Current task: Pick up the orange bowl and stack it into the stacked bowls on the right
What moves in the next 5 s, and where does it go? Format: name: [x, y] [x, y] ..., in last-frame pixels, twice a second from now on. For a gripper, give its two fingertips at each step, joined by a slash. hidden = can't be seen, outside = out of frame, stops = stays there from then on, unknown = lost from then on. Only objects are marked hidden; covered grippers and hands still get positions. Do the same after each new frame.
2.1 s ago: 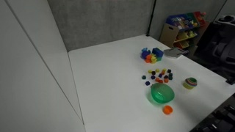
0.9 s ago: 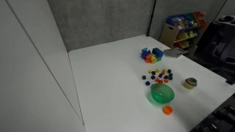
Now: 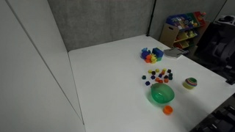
small orange bowl: [168, 110] [168, 110] [168, 110] [168, 110] [168, 110] [168, 110] [168, 110] [168, 110] [168, 110] [170, 108] [173, 104]
gripper: [232, 65]/[227, 72] [217, 75]/[209, 82] [215, 77]/[207, 85] [209, 81]/[201, 89] [199, 90]/[191, 97] [192, 96]/[185, 103] [185, 100]/[178, 107] [181, 102]/[174, 109] [178, 102]/[171, 110] [175, 103]/[170, 109] [173, 105]/[172, 106]

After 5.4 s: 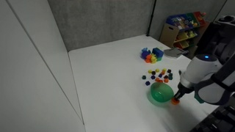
small orange bowl: [175, 101] [182, 89] [186, 80] [191, 75] [195, 76] [196, 77] [195, 78] [194, 79] [192, 80] stops
gripper: [177, 99]/[176, 100] [185, 88]/[184, 89] [189, 78]/[188, 79] [194, 75]/[193, 75] [199, 77]/[198, 77] [199, 78]/[198, 78] [198, 78]/[197, 78] [198, 79]/[196, 79] [201, 78]/[193, 78] [199, 77]/[190, 78] [192, 71]/[183, 74]

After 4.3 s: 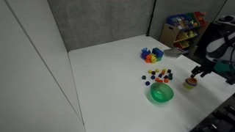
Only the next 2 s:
gripper: [201, 77]/[192, 78] [194, 75]/[185, 77] [195, 66]/[185, 70] [208, 57]/[199, 61] [231, 46]/[223, 52]

